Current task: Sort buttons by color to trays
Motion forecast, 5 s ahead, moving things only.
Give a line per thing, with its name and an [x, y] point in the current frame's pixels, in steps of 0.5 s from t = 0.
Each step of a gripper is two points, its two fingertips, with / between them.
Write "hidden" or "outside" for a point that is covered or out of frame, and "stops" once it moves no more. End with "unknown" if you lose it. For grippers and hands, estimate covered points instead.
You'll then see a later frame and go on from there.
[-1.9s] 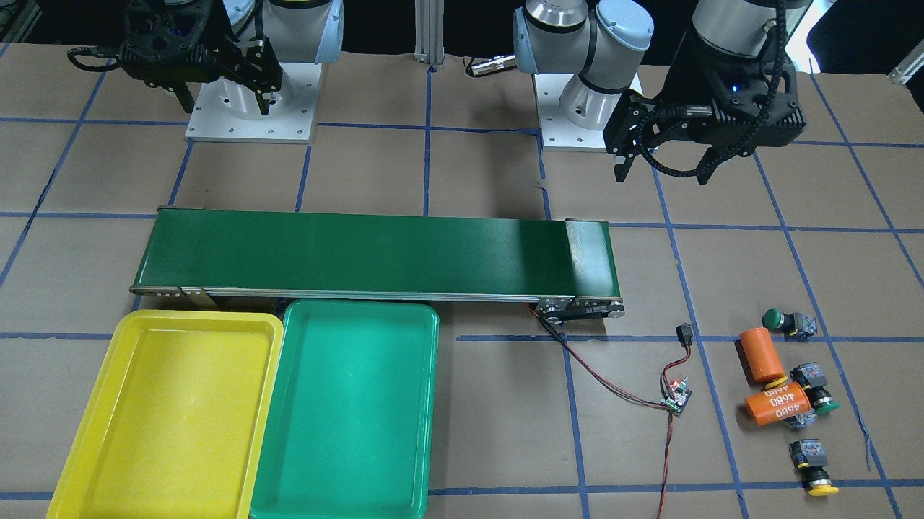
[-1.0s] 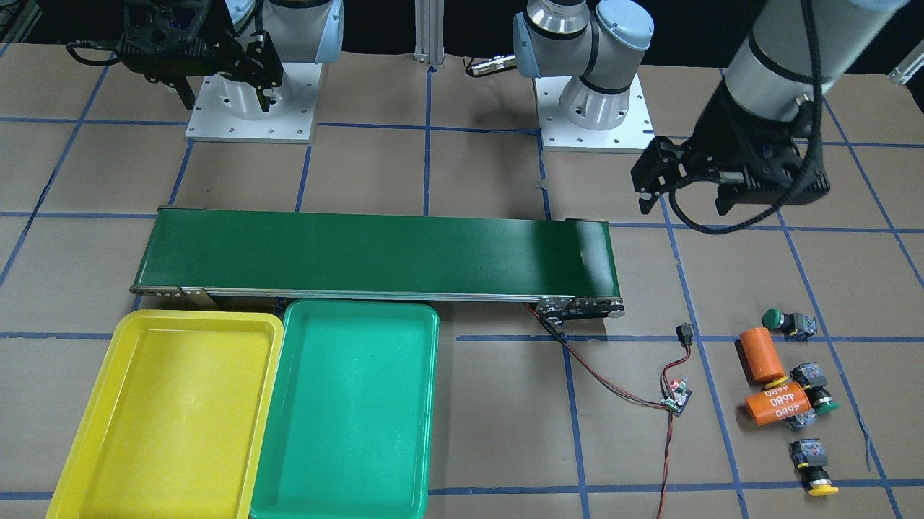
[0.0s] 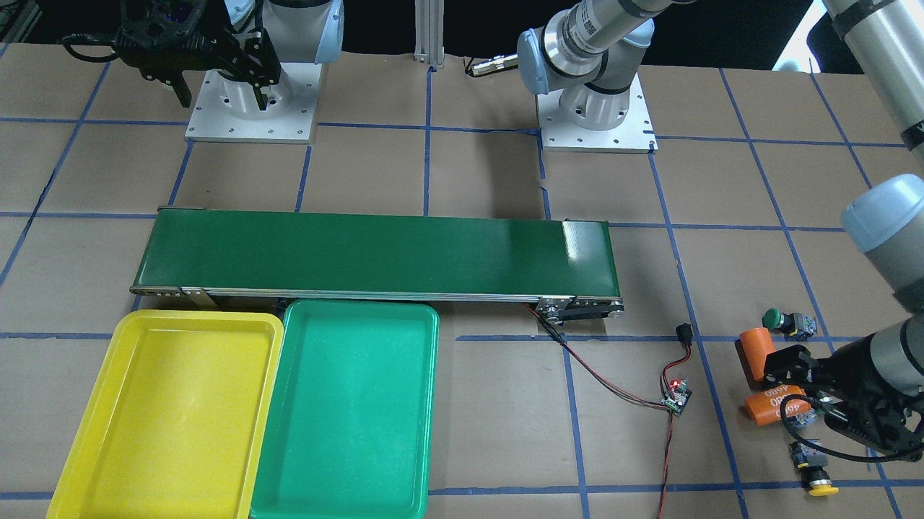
orange cylinder with white lettering: [777, 405] [775, 407] [773, 408] [755, 396] [688, 339] [622, 282] [585, 269] [559, 260] [550, 257] [539, 248] [529, 247]
robot's left gripper: [826, 411]/[766, 383] [822, 427]/[770, 390] [797, 422]/[753, 390] [779, 408]/[752, 390] [747, 353]/[718, 336] [639, 288]/[614, 266] [588, 272]/[572, 247] [564, 269]/[550, 245] [578, 276]/[552, 241] [695, 314]/[646, 280] [775, 344]/[724, 331]
robot's right gripper: [263, 108]/[193, 104] [264, 108]/[196, 105] [264, 108]/[195, 105] [264, 108]/[195, 105] [265, 108]/[196, 105] [265, 109]/[197, 106] [265, 108]/[198, 105] [265, 108]/[197, 104] [258, 109]/[190, 105] [226, 114]/[158, 105] [214, 117]/[147, 107]

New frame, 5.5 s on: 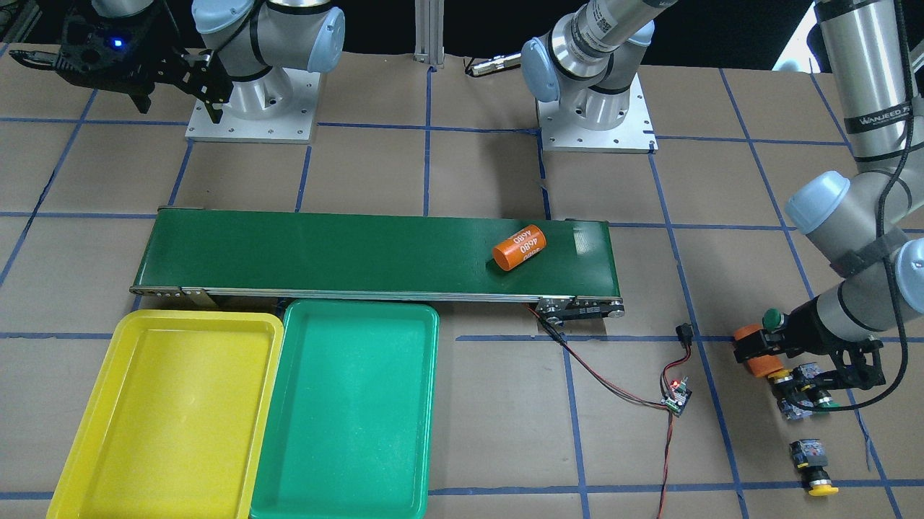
orange cylinder with white lettering: [518, 247] [508, 247] [499, 247] [488, 247] [479, 247] [471, 247] [463, 247] [454, 246] [445, 246] [436, 245] [427, 245]
plain orange cylinder: [756, 350] [737, 332] [717, 313] [659, 278] [595, 248] [573, 252] [551, 256] [540, 256] [531, 256] [522, 255] [513, 255]
robot's left gripper: [782, 353]/[736, 357] [771, 354]/[733, 359] [749, 328]/[725, 333] [667, 271]/[645, 285] [587, 241]/[571, 260] [596, 237]/[565, 269] [709, 253]/[669, 278] [777, 271]/[731, 278] [804, 302]/[753, 292] [818, 323]/[766, 310] [809, 327]/[762, 315]
robot's right gripper: [217, 120]/[150, 110] [218, 121]/[152, 111] [213, 112]/[145, 100] [212, 110]/[145, 99] [213, 109]/[145, 98] [211, 109]/[144, 98] [208, 108]/[140, 96] [206, 108]/[138, 96] [208, 106]/[140, 94] [212, 107]/[144, 97] [216, 109]/[149, 98]

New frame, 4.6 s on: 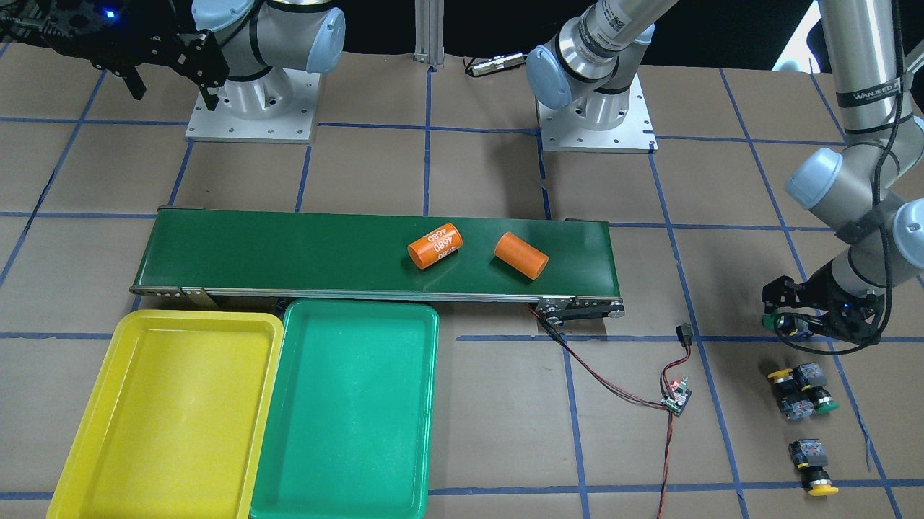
orange cylinder with white lettering: [435, 245] [425, 245] [416, 245] [406, 245] [396, 245] [385, 245] [375, 245] [365, 244] [355, 244] [347, 245] [339, 246]
plain orange cylinder: [521, 255] [512, 255] [502, 255] [492, 255] [482, 254] [472, 254] [463, 253] [455, 251] [448, 249] [439, 249] [429, 248]
green push button: [790, 323] [790, 326] [775, 311] [719, 284] [639, 269] [594, 267] [582, 269] [573, 269] [563, 268] [554, 268] [545, 268]
robot's left gripper: [817, 323]/[766, 310] [808, 328]/[762, 317] [793, 317]/[751, 308] [733, 282]/[690, 280] [653, 264]/[611, 265] [605, 257]/[563, 257] [664, 268]/[613, 268] [790, 311]/[736, 304] [872, 385]/[817, 353] [858, 417]/[816, 373] [839, 402]/[801, 359]

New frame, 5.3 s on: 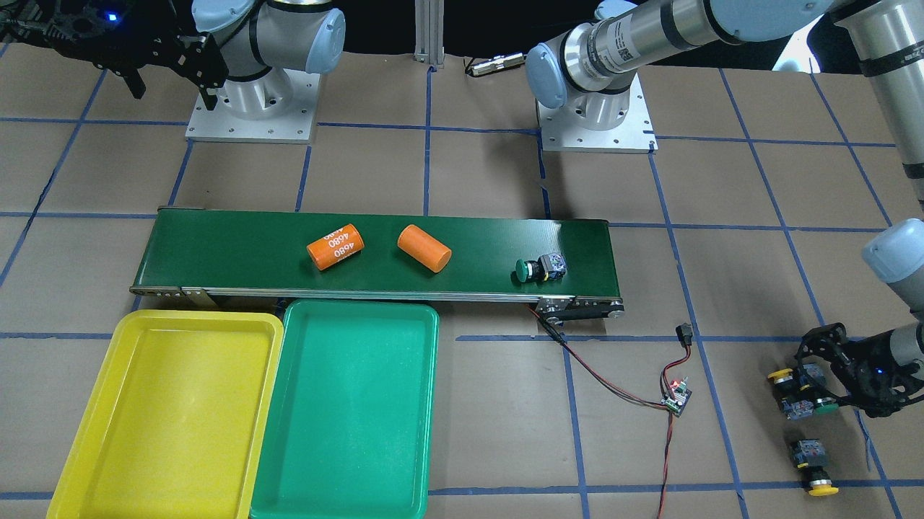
orange cylinder with white lettering: [335, 247] [324, 247] [313, 247] [302, 246] [292, 246] [281, 245] [270, 245] [259, 245] [248, 245] [236, 245] [225, 245]
plain orange cylinder: [424, 248] [414, 247] [404, 247] [393, 247] [383, 247] [372, 247] [361, 246] [350, 245] [339, 245] [327, 245] [316, 245]
green push button: [540, 268] [530, 268] [519, 268] [509, 268] [498, 267] [488, 267] [477, 267] [467, 267] [456, 266] [445, 266] [434, 265]
green push button: [814, 388] [815, 384] [816, 381] [800, 367] [725, 321] [650, 277] [614, 270] [577, 264] [560, 262] [548, 262] [536, 261]
robot's left gripper: [834, 401]/[798, 358] [833, 402]/[797, 358] [819, 398]/[792, 365] [817, 366]/[794, 345] [756, 313]/[730, 298] [653, 273]/[626, 259] [595, 268]/[570, 253] [578, 256]/[551, 241] [625, 273]/[577, 252] [786, 330]/[730, 319] [825, 387]/[774, 384]
robot's right gripper: [211, 107]/[145, 96] [211, 108]/[145, 96] [211, 108]/[145, 96] [211, 107]/[145, 95] [211, 108]/[145, 96] [211, 108]/[145, 96] [212, 109]/[146, 97] [212, 113]/[146, 101] [205, 124]/[138, 112] [196, 162]/[129, 149] [196, 174]/[140, 151]

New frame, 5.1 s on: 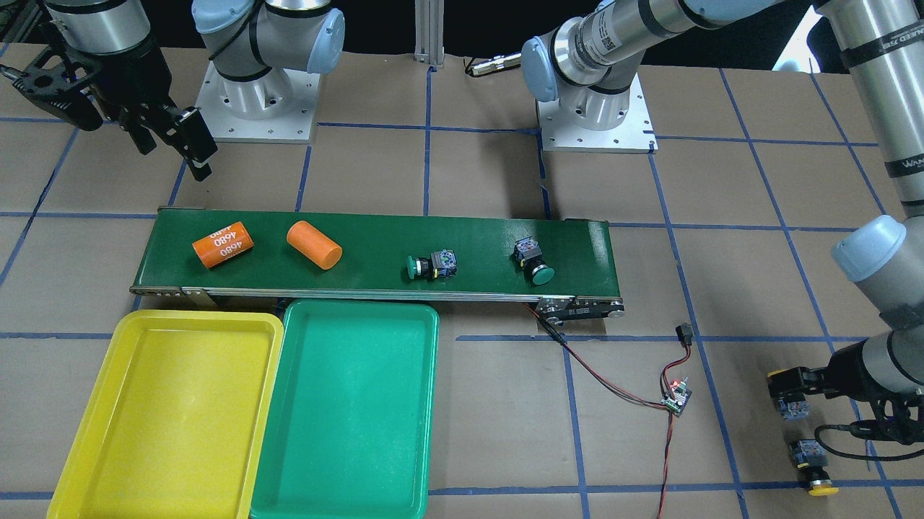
orange cylinder with white lettering: [222, 245] [211, 246] [199, 246] [188, 245] [178, 245] [167, 245] [157, 245] [145, 245] [120, 248] [81, 256] [43, 270]
plain orange cylinder: [313, 245] [302, 244] [290, 244] [279, 244] [269, 243] [258, 242] [248, 242] [237, 242] [227, 241] [221, 237] [213, 235]
green push button: [432, 265] [420, 265] [409, 265] [398, 264] [387, 264] [377, 264] [366, 264] [356, 264] [345, 263] [341, 258] [337, 276]
green push button: [533, 261] [521, 261] [510, 261] [500, 261] [490, 260] [481, 259] [470, 259] [460, 259] [449, 259] [439, 259] [428, 259]
yellow push button: [788, 395] [787, 395] [746, 352] [699, 304] [611, 263] [558, 248] [545, 251] [533, 254] [523, 254] [512, 253] [502, 252]
yellow push button: [813, 467] [813, 467] [813, 467] [813, 467] [813, 467] [813, 467] [813, 467] [813, 467] [813, 467] [813, 467] [787, 442]
robot's left gripper: [821, 393]/[771, 391] [809, 398]/[762, 397] [793, 390]/[771, 389] [741, 329]/[719, 326] [604, 251]/[583, 248] [565, 250]/[543, 246] [628, 267]/[576, 258] [755, 338]/[701, 332] [841, 433]/[785, 429] [834, 447]/[784, 441] [805, 438]/[783, 435]
robot's right gripper: [203, 178]/[154, 152] [235, 193]/[207, 160] [262, 198]/[238, 161] [285, 200]/[261, 162] [306, 204]/[283, 164] [335, 221]/[312, 178] [364, 251]/[342, 209] [364, 267]/[345, 224] [344, 280]/[331, 234] [345, 271]/[336, 240] [350, 267]/[344, 248]

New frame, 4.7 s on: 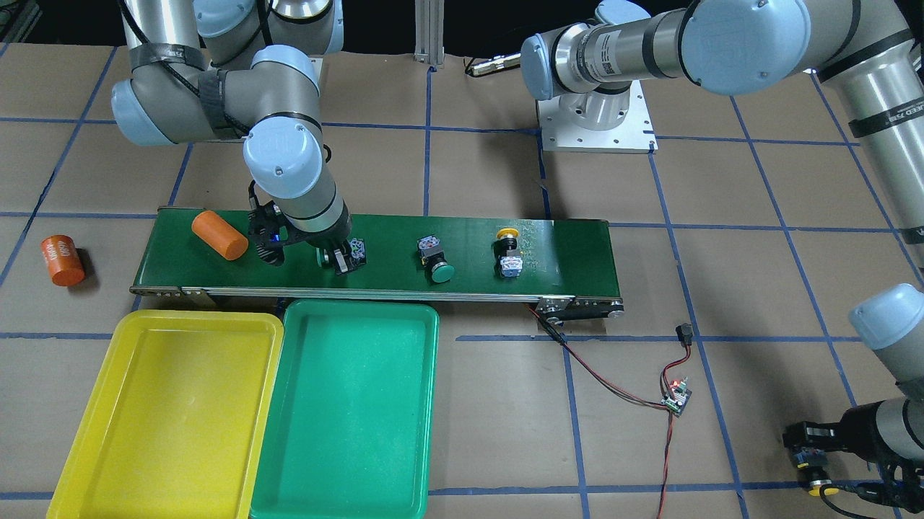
orange cylinder with white lettering: [62, 259] [30, 277] [0, 293] [1, 291] [1, 290] [7, 285] [11, 283] stops
plain orange cylinder: [219, 235] [209, 235] [199, 235] [189, 234] [179, 234] [169, 232] [146, 240] [118, 251] [90, 262] [74, 243] [58, 223]
green push button: [341, 255] [334, 291] [328, 326] [324, 344] [321, 362] stops
green push button: [435, 259] [424, 259] [414, 258] [403, 258] [393, 258] [383, 258] [373, 258] [363, 257] [352, 257] [341, 257] [331, 257]
yellow push button: [508, 252] [499, 252] [489, 252] [478, 252] [468, 251] [459, 251] [449, 251] [440, 251] [430, 251] [420, 251] [410, 251]
yellow push button: [813, 467] [769, 425] [723, 383] [652, 326] [581, 268] [559, 258] [549, 258] [539, 258] [529, 258] [519, 257] [510, 257]
robot's left gripper: [827, 446]/[782, 440] [797, 426]/[775, 424] [715, 350]/[693, 348] [630, 269]/[607, 268] [578, 241]/[556, 240] [577, 240]/[545, 237] [620, 239]/[560, 235] [653, 214]/[585, 209] [663, 209]/[594, 204] [677, 219]/[609, 216] [680, 224]/[612, 220]
robot's right gripper: [349, 265]/[343, 245] [349, 275]/[342, 256] [334, 338]/[325, 318] [318, 366]/[299, 320] [299, 287]/[264, 245] [313, 227]/[259, 205] [329, 225]/[270, 218] [361, 242]/[305, 243] [376, 257]/[322, 260] [365, 256]/[325, 257] [348, 256]/[326, 255]

